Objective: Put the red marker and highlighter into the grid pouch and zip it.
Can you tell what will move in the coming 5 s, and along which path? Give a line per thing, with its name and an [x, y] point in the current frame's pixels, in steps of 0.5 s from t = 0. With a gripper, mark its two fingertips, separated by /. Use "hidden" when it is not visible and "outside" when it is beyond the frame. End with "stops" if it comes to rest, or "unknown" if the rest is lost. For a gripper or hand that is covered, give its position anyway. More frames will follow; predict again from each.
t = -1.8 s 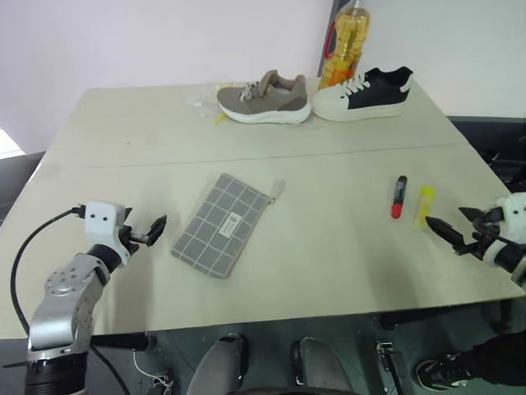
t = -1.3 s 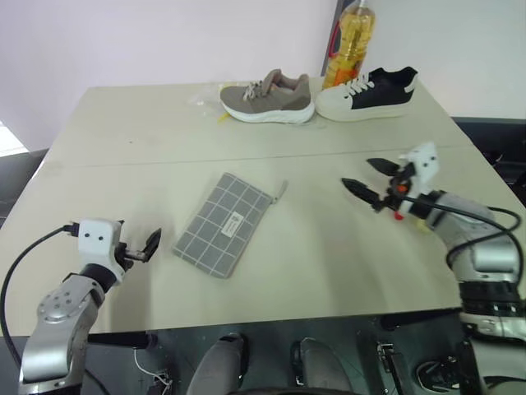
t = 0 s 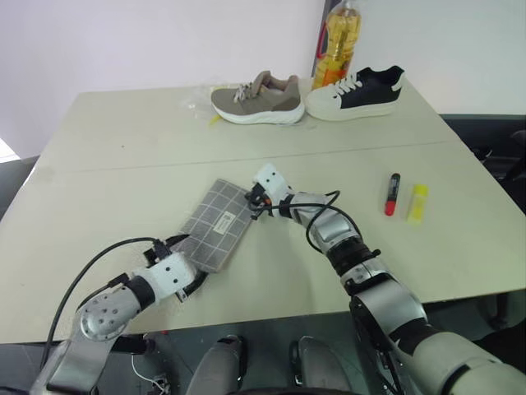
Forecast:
grey grid pouch: [216, 225] [214, 223] [229, 211] [247, 200] [257, 198] [266, 192] [283, 182] [288, 179] [289, 181] [298, 181] [286, 187]
red and black marker: [398, 197] [398, 197] [398, 197] [398, 197] hidden hidden hidden hidden [398, 197] [396, 196] [379, 183]
left gripper: [190, 235]/[210, 267] [214, 240]/[216, 258] [226, 228]/[228, 237] [235, 213]/[240, 218] [243, 212]/[249, 217] [253, 209]/[258, 214] [267, 199]/[271, 204] [271, 198]/[275, 202] [273, 198]/[278, 202] [281, 195]/[286, 199] [268, 197]/[273, 202]
right gripper: [246, 202]/[245, 195] [244, 202]/[243, 196] [267, 193]/[275, 177] [290, 183]/[304, 161] [291, 183]/[298, 175] [290, 181]/[293, 178] [284, 199]/[287, 194] [299, 207]/[307, 194] [348, 195]/[367, 179] [384, 194]/[403, 191] [378, 189]/[385, 184]

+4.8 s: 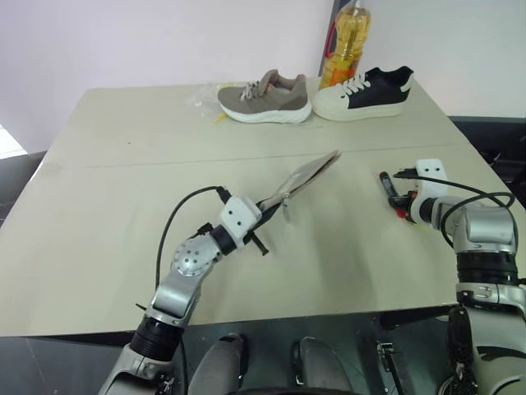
grey grid pouch: [294, 185] [273, 189] [276, 194] [284, 202] [293, 206] [300, 194] [310, 192] [295, 189] [292, 191] [300, 204] [294, 192]
red and black marker: [393, 195] [359, 165] [335, 179] [317, 194] [303, 201] hidden hidden hidden hidden hidden hidden
yellow highlighter: [424, 207] [424, 207] [424, 207] [424, 207] [424, 207] [424, 207] [422, 205] [374, 182] [338, 185] [328, 201] [316, 186]
left gripper: [277, 197]/[282, 202] [256, 197]/[261, 202] [257, 203]/[262, 208] [262, 211]/[267, 217] [269, 214]/[273, 220] [280, 208]/[284, 213] [288, 207]/[293, 211] [275, 202]/[279, 207] [271, 203]/[275, 208] [275, 215]/[279, 221] [274, 195]/[279, 199]
right gripper: [388, 201]/[397, 197] [363, 171]/[368, 164] [343, 185]/[345, 177] [333, 198]/[334, 183] [332, 204]/[332, 175] [395, 200]/[420, 191] [414, 208]/[429, 205] [371, 190]/[380, 179] [341, 194]/[345, 178] [330, 207]/[326, 185] [318, 194]/[322, 159]

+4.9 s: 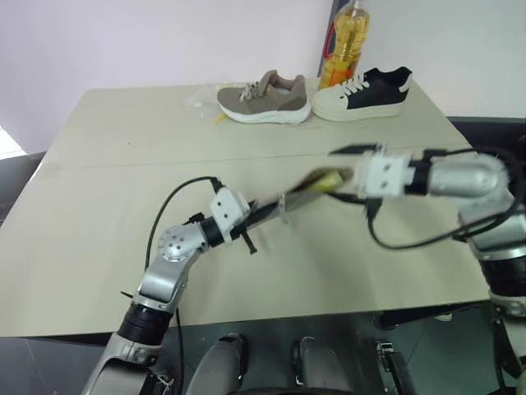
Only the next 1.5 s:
grey grid pouch: [294, 196] [292, 176] [289, 174] [283, 186]
left gripper: [274, 198]/[279, 202] [275, 182]/[280, 187] [272, 180]/[277, 184] [264, 188]/[269, 192]
right gripper: [325, 193]/[328, 154] [290, 198]/[300, 179] [298, 184]/[302, 180] [344, 157]/[346, 154]

